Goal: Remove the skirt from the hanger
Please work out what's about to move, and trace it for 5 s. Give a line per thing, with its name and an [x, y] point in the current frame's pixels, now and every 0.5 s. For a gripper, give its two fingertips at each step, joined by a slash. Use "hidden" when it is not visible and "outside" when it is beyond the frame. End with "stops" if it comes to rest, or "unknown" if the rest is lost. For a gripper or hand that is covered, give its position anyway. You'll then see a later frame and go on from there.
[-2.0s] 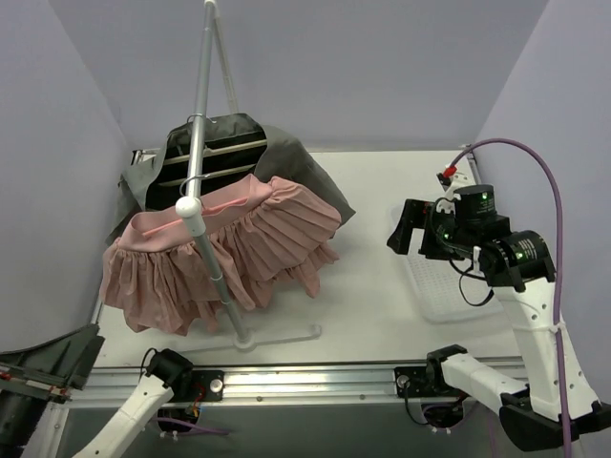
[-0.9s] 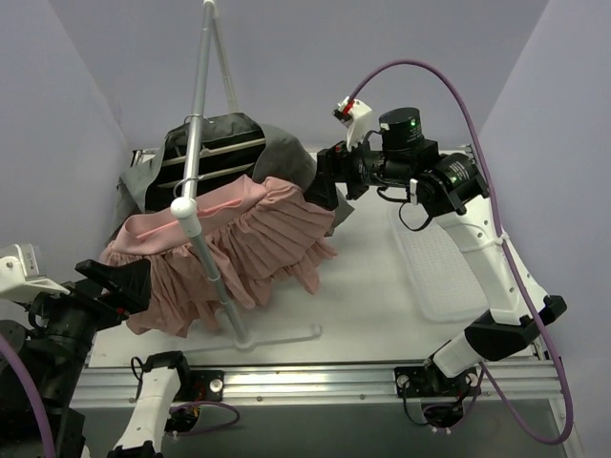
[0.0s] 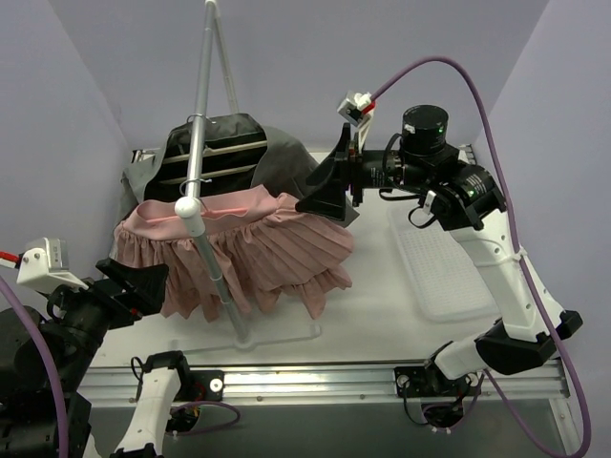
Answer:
pink ruffled skirt: [231, 251] [220, 253] [209, 249] [216, 249] [229, 268] [228, 276] [223, 270] [217, 273] [216, 274] [203, 285] [202, 282]
pink hanger: [203, 216] [199, 216] [194, 205] [191, 206] [187, 238] [195, 241] [190, 236] [185, 240] [182, 241] [174, 258] [172, 254]
robot's left gripper: [125, 275]/[164, 264] [128, 275]/[167, 265] [131, 275]/[170, 266] [135, 275]/[174, 265] [127, 267]/[168, 258] [113, 253]/[147, 234] [136, 243]/[161, 223] [151, 244]/[169, 228] [158, 238]/[172, 226] [160, 237]/[175, 224] [163, 232]/[172, 225]
robot's right gripper: [296, 205]/[303, 184] [280, 232]/[283, 215] [268, 226]/[269, 222] [264, 217]/[264, 217] [239, 224]/[239, 224] [242, 239]/[242, 239] [239, 231]/[239, 231] [236, 234]/[236, 234] [233, 239]/[233, 239] [224, 252]/[224, 252] [222, 249]/[222, 249]

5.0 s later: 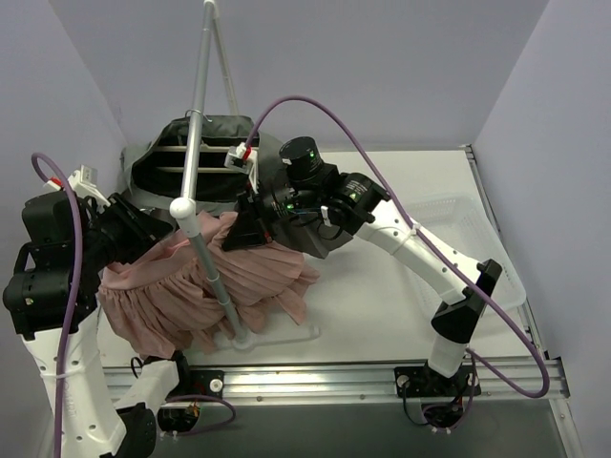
pink ruffled skirt: [202, 282] [199, 279] [196, 278] [204, 270] [201, 274] [212, 272] [212, 279] [229, 284] [237, 294] [239, 298] [263, 278]
pink hanger: [172, 255] [167, 249] [168, 249] [172, 237] [175, 247] [186, 250] [188, 251] [210, 234] [212, 234] [213, 226] [210, 232]
robot's left gripper: [163, 232]/[171, 225] [165, 227]/[169, 224] [166, 227]/[166, 227] [168, 216]/[168, 215] [169, 226]/[169, 226] [179, 232]/[179, 232] [181, 234]/[181, 234] [186, 216]/[186, 216] [194, 209]/[194, 208] [194, 198]/[194, 198] [191, 206]/[191, 206]
robot's right gripper: [222, 249]/[222, 249] [215, 242]/[215, 242] [213, 243]/[220, 230] [258, 228]/[266, 219] [265, 218]/[265, 218] [320, 186]/[320, 186] [325, 194]/[325, 194] [335, 224]/[335, 224] [272, 238]/[272, 238] [261, 242]/[261, 242] [316, 205]/[316, 205]

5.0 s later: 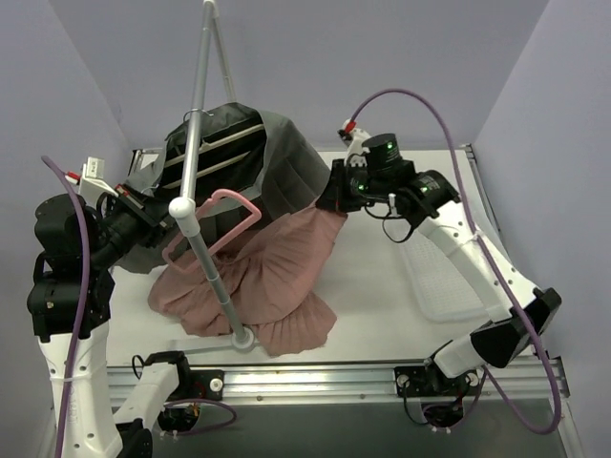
pink ruffled skirt: [258, 281] [355, 241] [381, 219] [425, 175] [466, 188] [454, 236] [454, 250] [460, 256] stops
pink hanger: [211, 231] [202, 254] [208, 256] [214, 263] [217, 266] [219, 268] [221, 271] [221, 271] [220, 272] [216, 274] [202, 279]
grey pleated skirt: [229, 183] [236, 181] [241, 183] [248, 184] [254, 186] [255, 182] [256, 182] [256, 182] [254, 182] [251, 185] [241, 186]
robot's left gripper: [191, 206]/[191, 205] [185, 227]/[185, 227] [196, 232]/[196, 232] [205, 238]/[205, 238] [209, 243]/[209, 243] [212, 244]/[212, 244] [214, 246]/[214, 245] [214, 246]/[214, 246] [213, 247]/[213, 247] [208, 248]/[208, 248] [195, 252]/[195, 252]
robot's right gripper: [316, 206]/[316, 206] [377, 157]/[377, 157] [429, 109]/[429, 109] [486, 52]/[486, 52] [549, 31]/[549, 31] [496, 124]/[496, 124] [537, 144]/[537, 144] [514, 167]/[514, 167] [461, 212]/[461, 212] [425, 235]/[444, 241] [394, 197]/[429, 204]

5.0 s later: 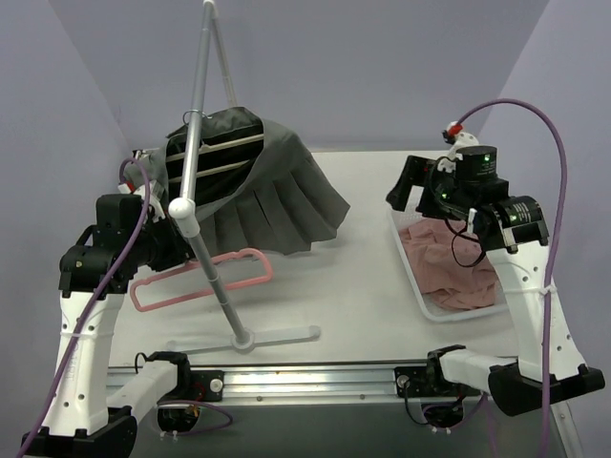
pink hanger: [200, 280] [197, 284] [195, 286] [192, 288] [188, 290] [186, 292] [189, 291] [196, 285] [207, 278] [224, 272] [236, 246]
grey pleated skirt: [240, 186] [237, 188] [237, 188] [237, 188] [237, 188] [237, 188] [238, 188] [238, 188] [237, 186] [234, 187] [227, 191]
robot's left gripper: [195, 253]/[195, 253] [190, 257]/[191, 257] [190, 258]/[190, 257] [190, 259]/[190, 259] [189, 260]/[190, 260] [190, 261]/[190, 261] [192, 260]/[193, 260] [188, 260]/[202, 256] [175, 269]/[207, 257] [151, 258]/[183, 238] [144, 256]/[172, 229]
robot's right gripper: [387, 197]/[422, 204] [294, 246]/[313, 233] [246, 293]/[264, 275] [254, 280]/[272, 263] [258, 281]/[271, 268] [265, 267]/[277, 254] [261, 273]/[269, 262] [253, 272]/[253, 272] [257, 269]/[257, 269] [259, 252]/[259, 252] [255, 215]/[255, 215]

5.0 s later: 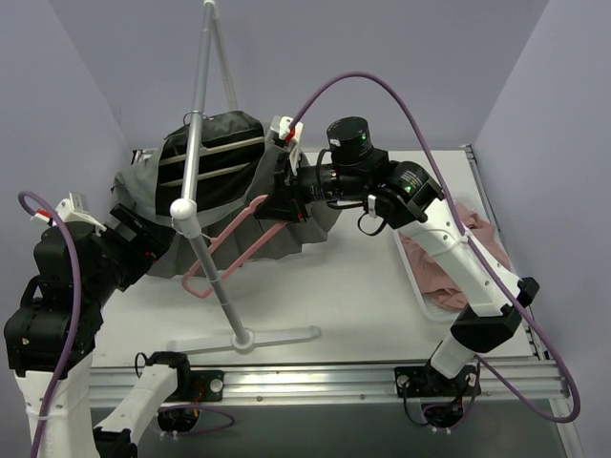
pink hanger: [236, 245] [236, 236] [232, 219] [226, 210] [232, 200] [247, 202] [250, 210] [201, 212] [223, 229] [201, 212] [231, 227]
grey pleated skirt: [227, 191] [230, 185] [227, 191] [230, 189] [234, 192] [240, 196] [239, 198] [242, 203] [241, 203] [240, 198] [241, 206]
robot's left gripper: [144, 256]/[172, 229] [149, 258]/[176, 232] [165, 266]/[190, 241] [171, 266]/[196, 243] [173, 267]/[199, 244] [172, 266]/[199, 243] [172, 263]/[198, 242] [167, 269]/[194, 247] [154, 278]/[182, 257] [153, 281]/[184, 262] [159, 284]/[190, 266]
robot's right gripper: [255, 214]/[255, 214] [258, 203]/[258, 203] [256, 187]/[256, 187] [251, 181]/[251, 181] [265, 169]/[265, 169] [287, 182]/[287, 182] [294, 195]/[294, 195] [303, 228]/[316, 213] [312, 200]/[348, 181] [303, 173]/[330, 155] [316, 177]/[340, 155]

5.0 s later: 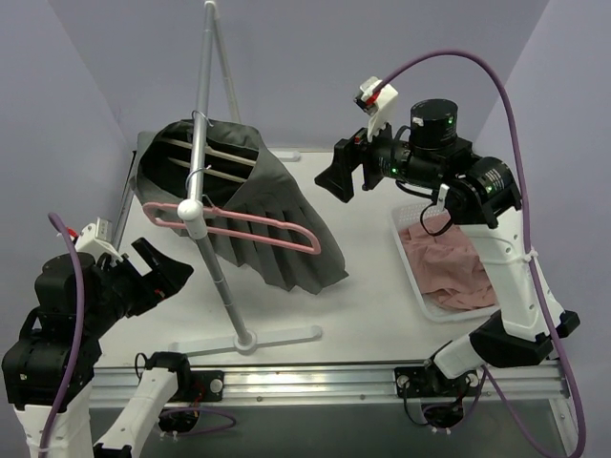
pink hanger: [231, 227] [207, 216] [212, 222] [202, 217] [207, 223] [218, 222] [205, 220] [210, 228] stops
grey pleated skirt: [241, 206] [241, 201] [237, 198] [225, 191] [222, 196] [242, 206] [259, 230] [274, 239] [274, 243] [269, 253] [258, 260]
beige hanger: [207, 163] [208, 161] [207, 160] [202, 160] [196, 157] [200, 177] [217, 195] [234, 208] [235, 219] [230, 229] [220, 239]
robot's left gripper: [159, 284]/[190, 266] [162, 284]/[193, 267] [164, 284]/[195, 267] [165, 287]/[196, 270] [174, 289]/[199, 274] [180, 289]/[196, 280] [167, 291]/[192, 278] [167, 300]/[193, 280] [184, 257]/[199, 247] [204, 229]/[213, 223] [210, 220]/[218, 213]
robot's right gripper: [316, 177]/[341, 155] [296, 191]/[313, 171] [280, 187]/[293, 169] [268, 176]/[268, 176] [259, 173]/[259, 173] [245, 161]/[245, 161] [253, 177]/[253, 177] [283, 194]/[283, 194] [281, 199]/[281, 199] [276, 211]/[276, 211] [260, 222]/[260, 222]

